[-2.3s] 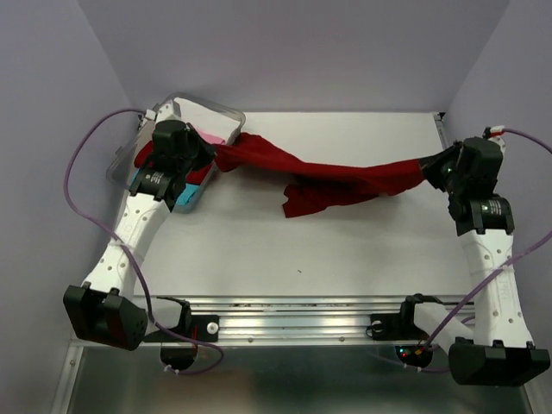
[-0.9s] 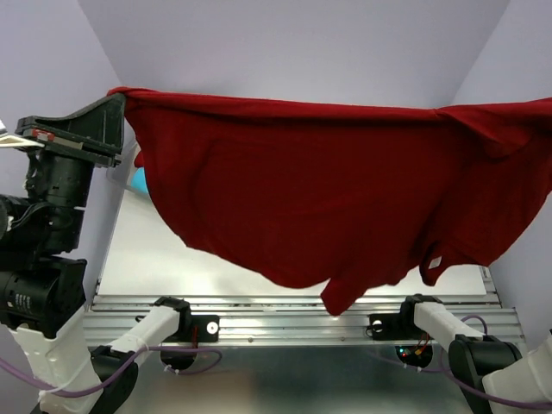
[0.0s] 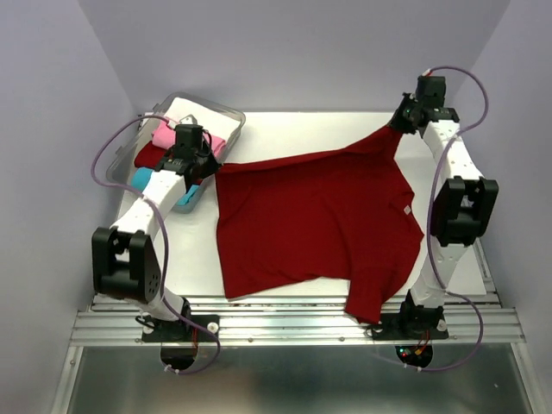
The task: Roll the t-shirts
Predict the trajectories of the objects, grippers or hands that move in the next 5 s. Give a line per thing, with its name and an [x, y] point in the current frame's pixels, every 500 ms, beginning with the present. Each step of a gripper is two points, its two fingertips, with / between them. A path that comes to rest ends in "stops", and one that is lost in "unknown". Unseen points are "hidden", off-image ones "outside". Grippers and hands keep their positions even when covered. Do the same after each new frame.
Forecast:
dark red t-shirt: [321, 221] [318, 211] [320, 206] [322, 213] [323, 220] [323, 223] [321, 216] [321, 200] [338, 138] [343, 167] [343, 200]
robot's left gripper: [217, 165]/[217, 165] [218, 150]/[218, 150] [220, 151]/[220, 151] [218, 164]/[218, 164] [216, 177]/[216, 177] [218, 198]/[218, 198] [221, 170]/[221, 170] [220, 140]/[220, 140] [179, 81]/[179, 81] [125, 76]/[125, 76] [184, 103]/[184, 103]
robot's right gripper: [391, 123]/[391, 123] [375, 113]/[375, 113] [374, 126]/[374, 126] [388, 141]/[388, 141] [390, 182]/[390, 182] [394, 200]/[394, 200] [402, 151]/[402, 151] [411, 113]/[411, 113] [524, 77]/[524, 77] outside [547, 111]/[547, 111]

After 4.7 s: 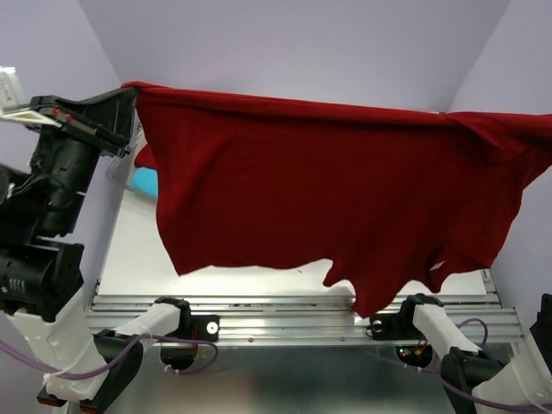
dark red t-shirt: [345, 181] [339, 213] [327, 213] [326, 202] [324, 206] [323, 212] [323, 215] stops
robot's left gripper: [137, 81]/[137, 81] [214, 133]/[214, 133] [244, 118]/[244, 118] [244, 114]/[244, 114] [249, 122]/[249, 122] [246, 132]/[246, 132] [242, 137]/[242, 137] [235, 152]/[239, 151] [236, 145]/[250, 142] [256, 165]/[267, 163] [241, 162]/[253, 160]
robot's right gripper: outside [476, 120]/[476, 120] [425, 145]/[425, 145] [419, 150]/[419, 150] [420, 173]/[420, 173] [411, 196]/[411, 196] [408, 203]/[408, 203] [398, 217]/[406, 225] [409, 212]/[419, 222] [404, 202]/[410, 208] [401, 202]/[407, 208]

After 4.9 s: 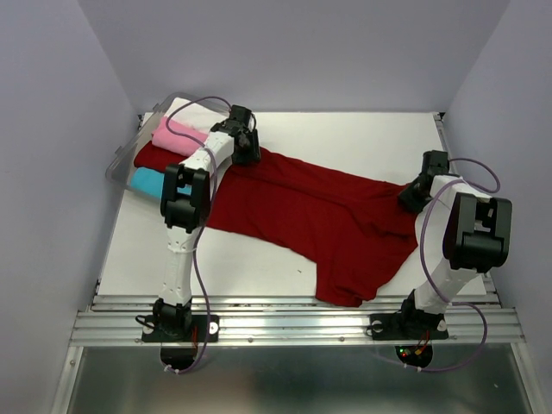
robot's left gripper: [246, 164]/[257, 162] [236, 161]/[247, 160] [237, 158]/[249, 157] [243, 158]/[254, 157] [239, 162]/[250, 159] [244, 165]/[248, 164] [245, 164]/[245, 164] [243, 156]/[243, 156] [243, 156]/[243, 156] [235, 161]/[247, 158] [240, 170]/[249, 169]
robot's right gripper: [401, 203]/[407, 208] [402, 202]/[407, 207] [407, 202]/[412, 208] [413, 196]/[421, 204] [418, 187]/[429, 198] [409, 207]/[421, 220] [408, 209]/[422, 223] [407, 217]/[421, 231] [401, 229]/[411, 241] [407, 226]/[411, 231] [407, 225]/[411, 230]

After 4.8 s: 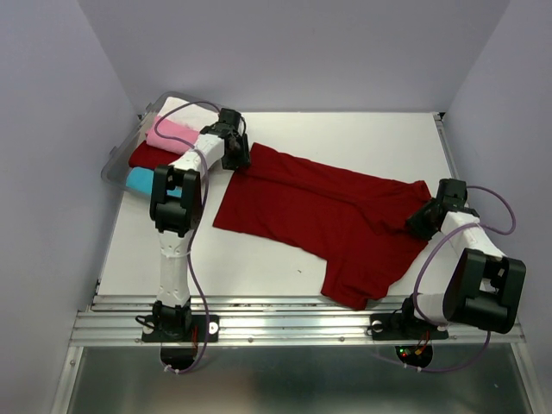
robot's left gripper: [238, 169]/[249, 167] [241, 169]/[249, 168] [241, 170]/[252, 168] [242, 166]/[252, 165] [245, 165]/[250, 164] [246, 164]/[246, 164] [242, 159]/[242, 159] [243, 157]/[243, 157] [241, 157]/[241, 157] [241, 158]/[241, 158] [244, 157]/[246, 156]
robot's right gripper: [407, 225]/[411, 230] [406, 227]/[411, 232] [405, 228]/[410, 234] [405, 230]/[410, 235] [405, 230]/[410, 235] [409, 231]/[409, 231] [415, 221]/[415, 221] [416, 223]/[416, 223] [418, 223]/[418, 223] [412, 231]/[416, 235] [413, 220]/[421, 229]

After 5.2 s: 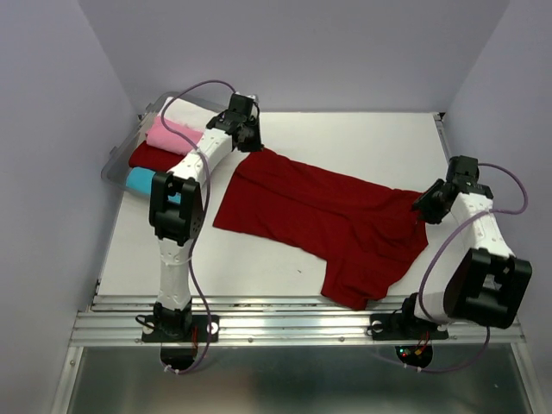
dark red t-shirt: [331, 220] [332, 220] [339, 209] [342, 202] stops
robot's left gripper: [258, 150]/[260, 149] [257, 170]/[259, 170] [258, 163]/[260, 163] [261, 157]/[263, 156] [252, 136]/[255, 135] [249, 157]/[251, 157] [250, 155]/[252, 155] [249, 157]/[251, 157] [247, 159]/[250, 159] [260, 154]/[263, 154] [265, 165]/[267, 165]
robot's right gripper: [411, 209]/[417, 216] [411, 206]/[415, 211] [417, 187]/[422, 191] [422, 171]/[432, 181] [375, 207]/[388, 213] [370, 220]/[380, 223] [379, 218]/[382, 219] [381, 212]/[381, 212] [382, 217]/[391, 220] [410, 196]/[412, 198] [409, 192]/[410, 193]

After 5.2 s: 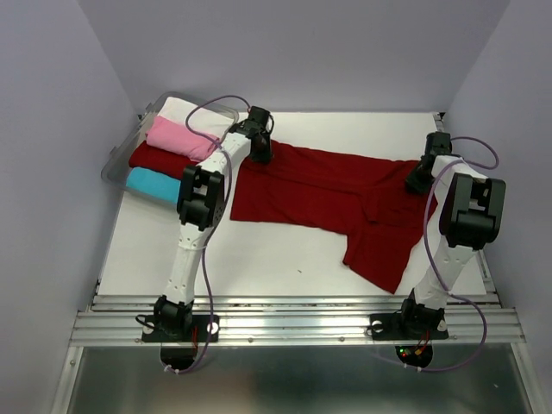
robot's left gripper: [266, 161]/[268, 161] [258, 150]/[261, 150] [234, 166]/[242, 165] [231, 217]/[244, 213] [240, 212]/[240, 212] [235, 201]/[235, 201] [228, 206]/[240, 201] [227, 217]/[238, 212] [240, 210]/[240, 210] stops
robot's right gripper: [409, 188]/[410, 190] [412, 170]/[418, 175] [397, 209]/[404, 215] [387, 220]/[397, 228] [383, 228]/[400, 243] [387, 244]/[404, 262] [389, 254]/[405, 273] [386, 259]/[402, 277] [387, 259]/[403, 278] [388, 262]/[403, 279] [394, 273]/[395, 276]

